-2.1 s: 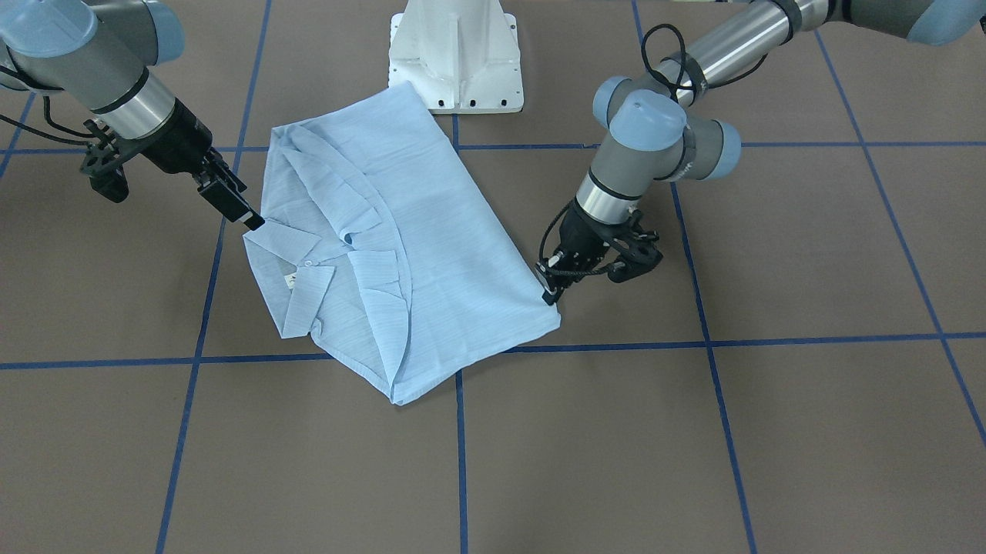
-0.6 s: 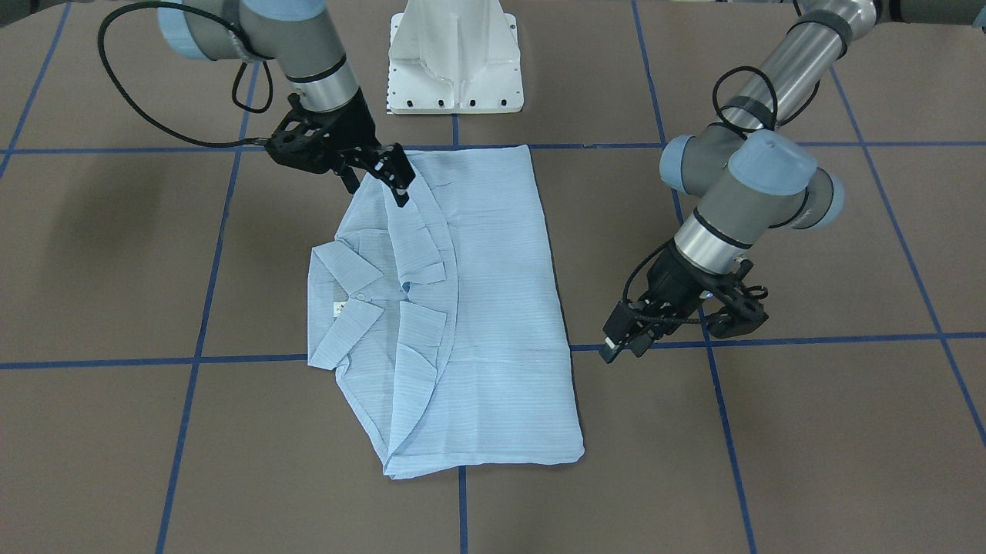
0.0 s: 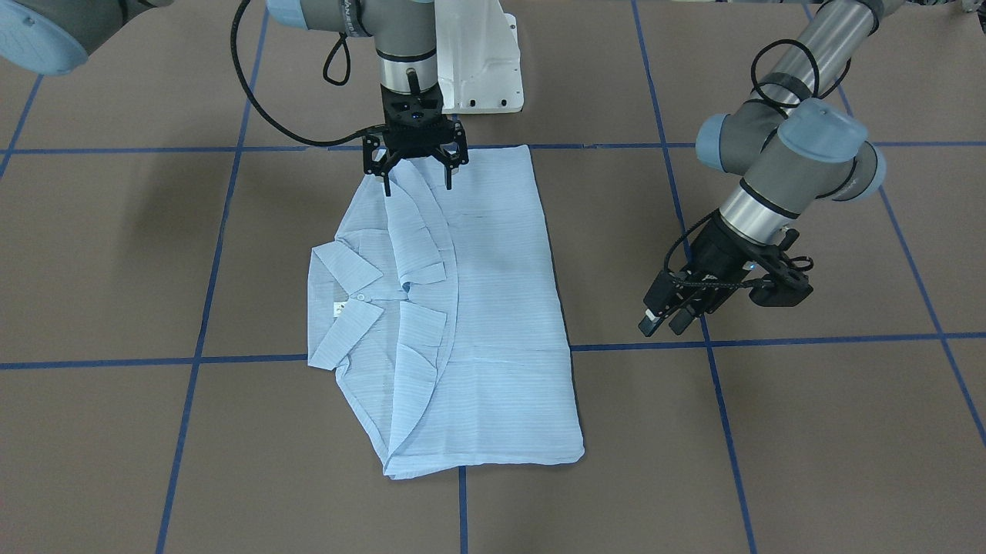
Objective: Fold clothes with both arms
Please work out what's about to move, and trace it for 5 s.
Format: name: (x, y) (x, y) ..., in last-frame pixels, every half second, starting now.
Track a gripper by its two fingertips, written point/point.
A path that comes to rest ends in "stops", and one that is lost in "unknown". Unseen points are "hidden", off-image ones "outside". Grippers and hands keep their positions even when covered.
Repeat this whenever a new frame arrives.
robot's left gripper: (673, 331)/(644, 333) (698, 311)/(670, 311) (704, 305)/(676, 304) (703, 304)/(675, 304) (701, 304)/(674, 304) (699, 304)/(671, 304) (698, 304)/(670, 304) (697, 303)/(670, 303) (693, 295)/(666, 295) (692, 288)/(664, 288) (699, 281)/(671, 280)
robot's right gripper: (446, 189)/(391, 195) (438, 186)/(392, 201) (433, 181)/(394, 200) (429, 182)/(391, 201) (427, 180)/(389, 200) (425, 179)/(388, 199) (416, 181)/(379, 200) (387, 179)/(348, 198) (337, 172)/(296, 190) (360, 169)/(316, 187) (408, 193)/(366, 211)

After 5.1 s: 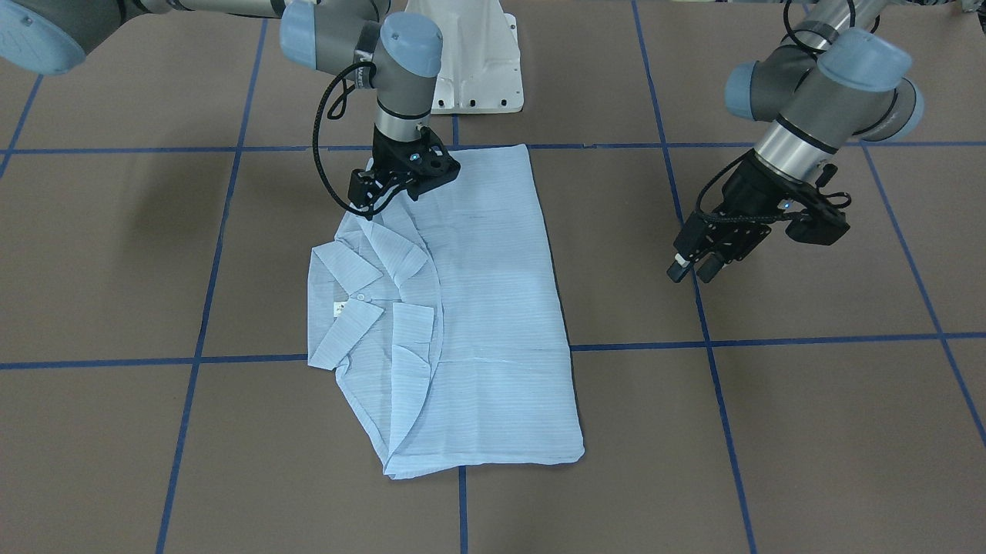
robot's right gripper: (411, 200)/(369, 218) (405, 215)/(363, 232) (375, 235)/(331, 253) (327, 232)/(278, 249) (336, 219)/(282, 229) (379, 180)/(329, 166) (396, 167)/(368, 143) (391, 178)/(374, 158) (386, 187)/(369, 166) (388, 184)/(372, 165) (391, 180)/(389, 178)

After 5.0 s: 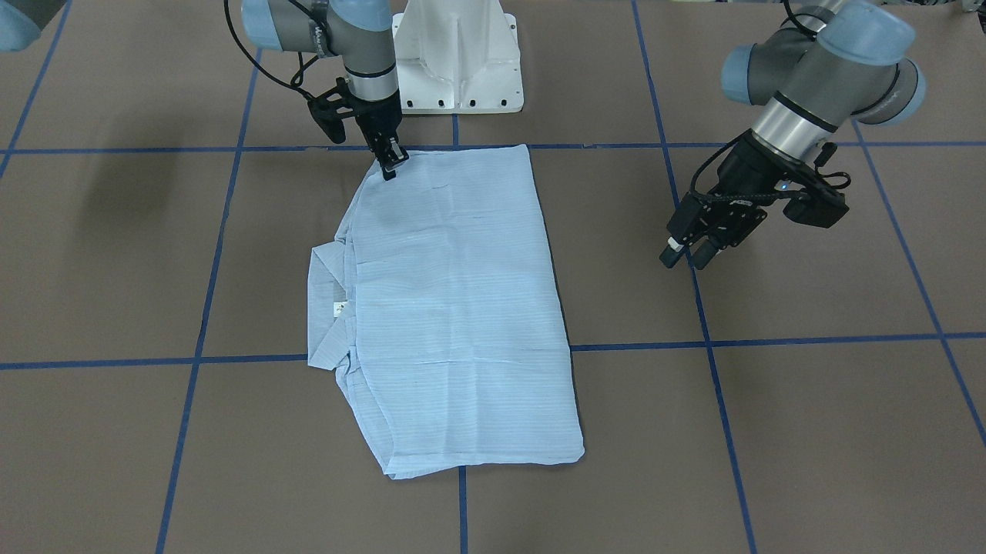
robot's left gripper: (694, 267)/(665, 265) (694, 263)/(665, 260) (687, 256)/(659, 254) (647, 235)/(622, 236) (576, 188)/(551, 193) (542, 155)/(520, 162) (535, 152)/(515, 159) (531, 153)/(514, 159) (528, 154)/(517, 159) (513, 144)/(513, 144) (524, 158)/(524, 158)
robot's right gripper: (391, 180)/(388, 177) (396, 180)/(395, 179) (392, 171)/(392, 171) (387, 165)/(387, 164) (386, 164)/(386, 164) (386, 164)/(386, 163) (387, 163)/(387, 163) (387, 163)/(387, 163) (387, 163)/(387, 163) (386, 157)/(386, 156) (363, 173)/(363, 172)

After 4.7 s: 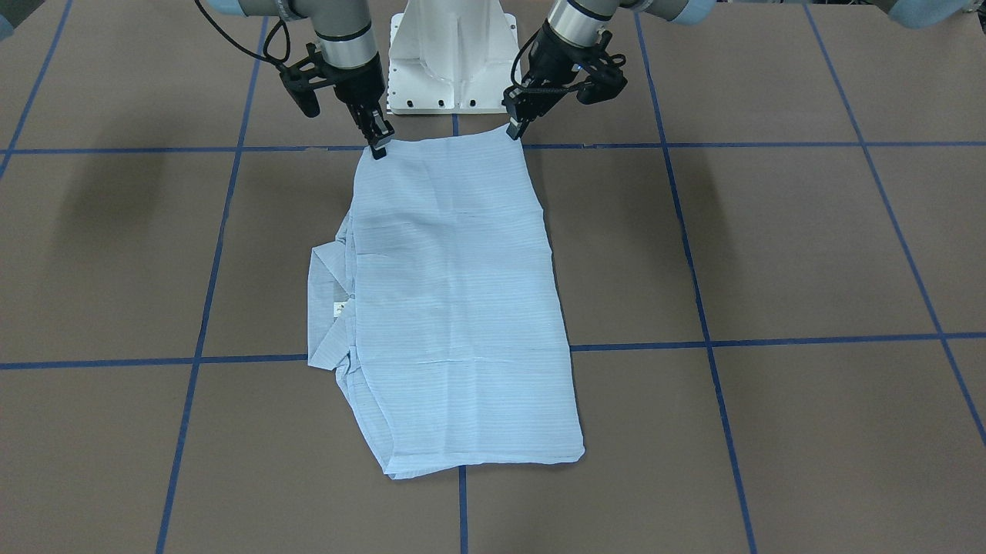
light blue shirt: (451, 309) (451, 328) (450, 347) (453, 360) (457, 369) (458, 375) (459, 380) stops
robot's left gripper: (512, 139)/(512, 139) (538, 181)/(537, 181) (559, 242)/(559, 242) (576, 320)/(576, 320) (582, 379)/(582, 379) (582, 416)/(581, 417) (594, 443)/(594, 443) (614, 452)/(597, 461) (652, 437)/(606, 456) (673, 379)/(628, 391) (716, 338)/(672, 345)
robot's right gripper: (379, 159)/(379, 158) (353, 185)/(353, 185) (347, 240)/(346, 240) (354, 318)/(354, 317) (362, 391)/(362, 390) (369, 431)/(369, 431) (373, 454)/(369, 450) (373, 475)/(352, 455) (381, 492)/(334, 446) (410, 440)/(365, 401) (450, 410)/(405, 377)

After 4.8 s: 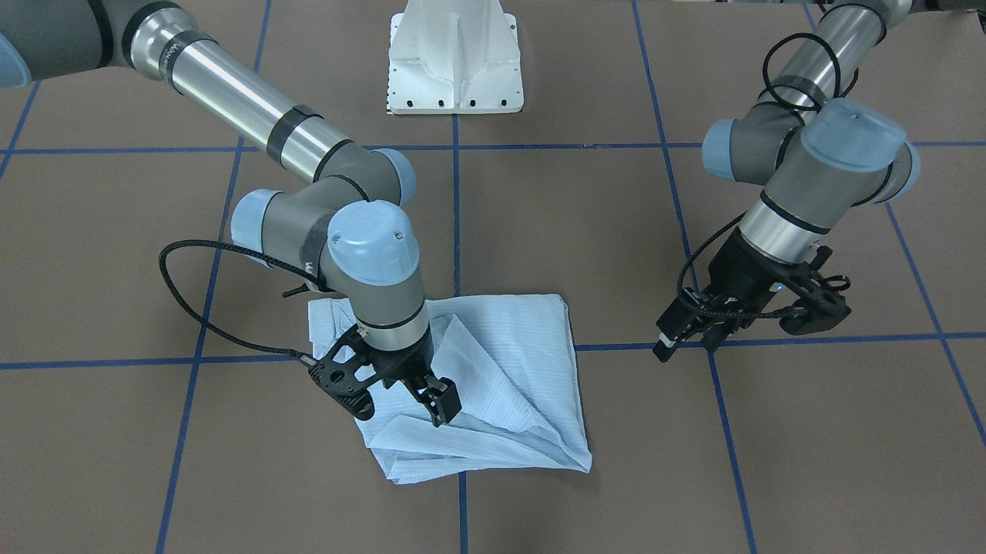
robot's left gripper: (704, 349)/(660, 357) (724, 331)/(681, 338) stops
robot's right gripper: (439, 420)/(393, 386) (463, 375)/(418, 345) (462, 339)/(420, 314) (468, 341)/(428, 318) (475, 348)/(435, 327) (470, 342)/(445, 328) (459, 337)/(459, 337) (429, 379)/(428, 379) (413, 432)/(413, 432) (400, 447)/(400, 447) (416, 460)/(382, 450)

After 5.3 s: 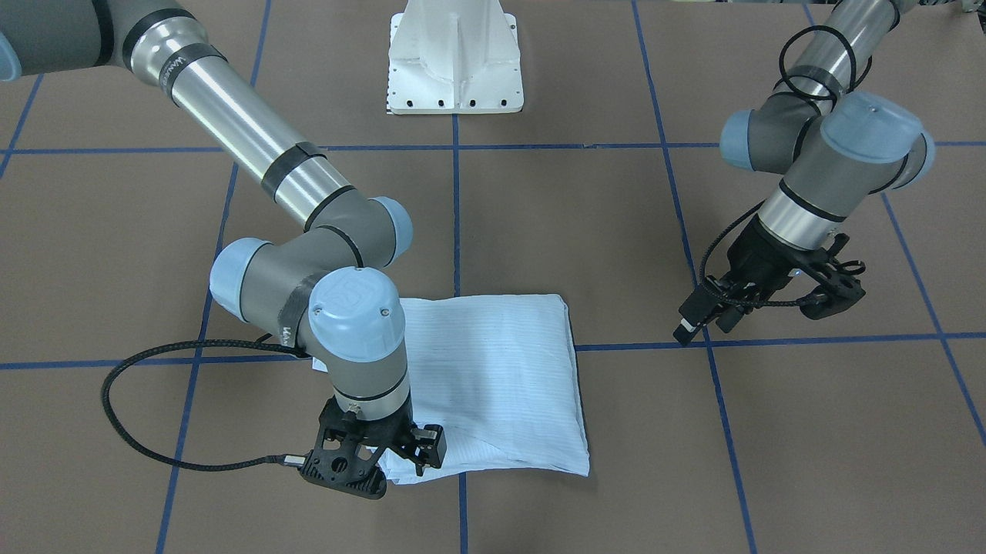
robot's left gripper: (720, 330)/(680, 341) (734, 324)/(689, 327) (829, 306)/(772, 291) (978, 287)/(909, 266) outside/(973, 247) outside/(974, 229) outside/(969, 211) outside/(969, 205) outside/(968, 203) outside/(969, 205) outside/(972, 197)
robot's right gripper: (417, 469)/(363, 455) (329, 436)/(268, 420) (172, 379)/(109, 367) outside outside outside outside outside outside outside outside

